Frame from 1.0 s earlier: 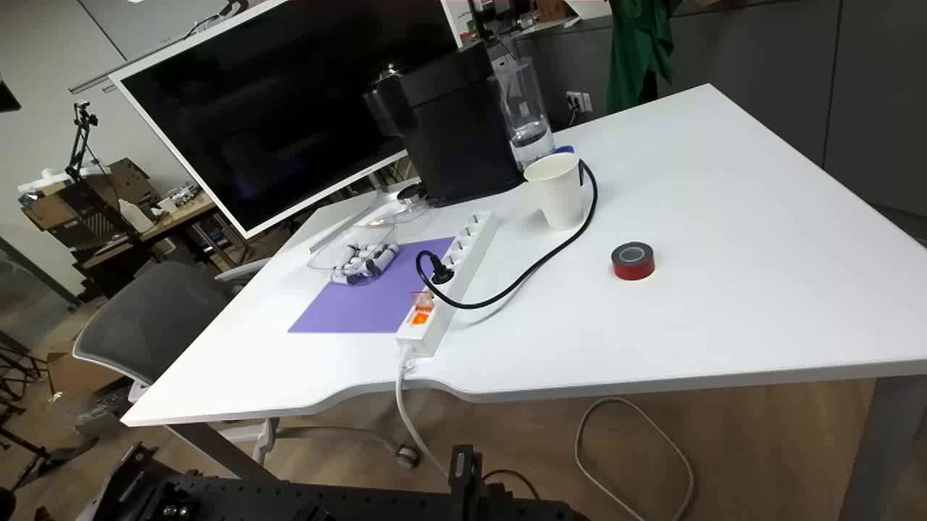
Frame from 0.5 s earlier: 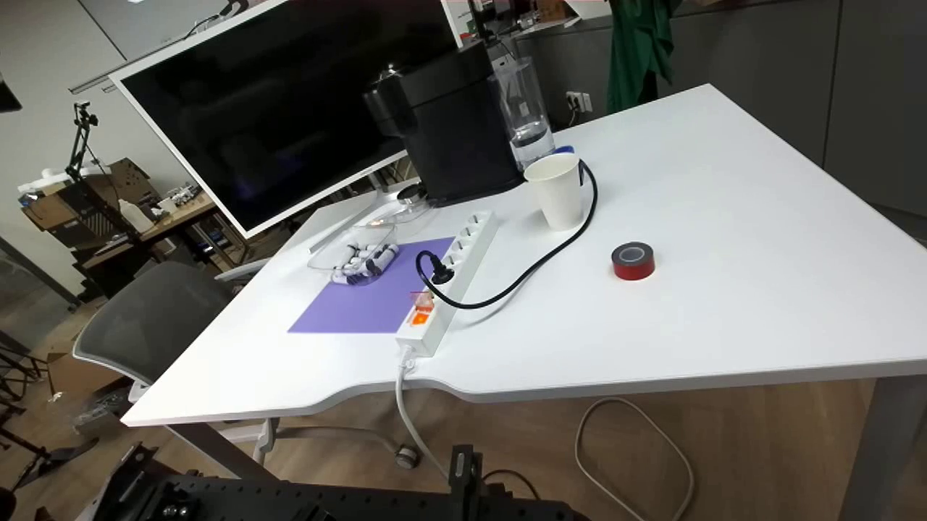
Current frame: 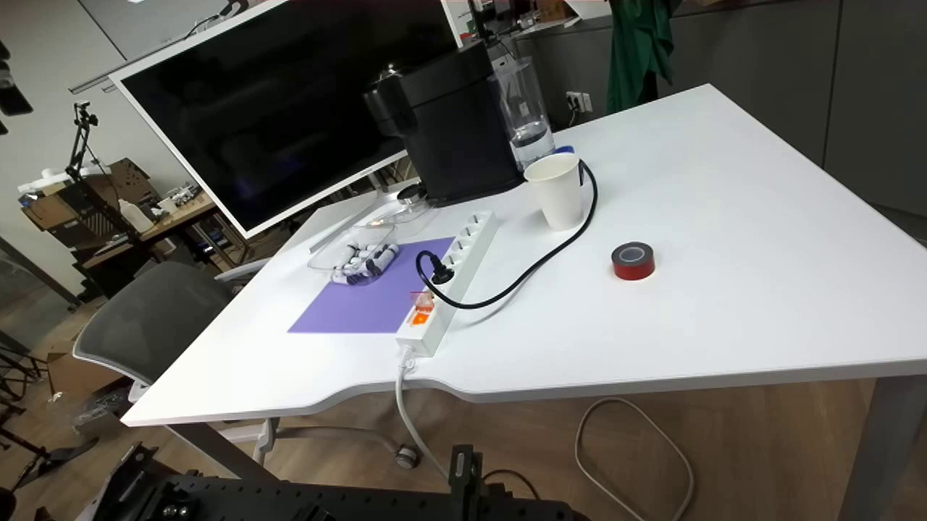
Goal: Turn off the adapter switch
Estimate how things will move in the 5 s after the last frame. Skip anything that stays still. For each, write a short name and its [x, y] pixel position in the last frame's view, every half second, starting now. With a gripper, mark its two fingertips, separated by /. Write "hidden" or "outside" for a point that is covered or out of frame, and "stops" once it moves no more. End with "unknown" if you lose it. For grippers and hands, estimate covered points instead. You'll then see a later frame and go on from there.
black robot gripper: [3, 133]/[26, 111] [124, 182]/[150, 168] [227, 248]/[243, 240] [304, 289]/[315, 284] [335, 281]/[345, 276] [348, 285]/[358, 279] [375, 303]/[384, 295] [398, 319]/[406, 311] [406, 321]/[415, 314] [409, 321]/[418, 315] [409, 314]/[418, 309]

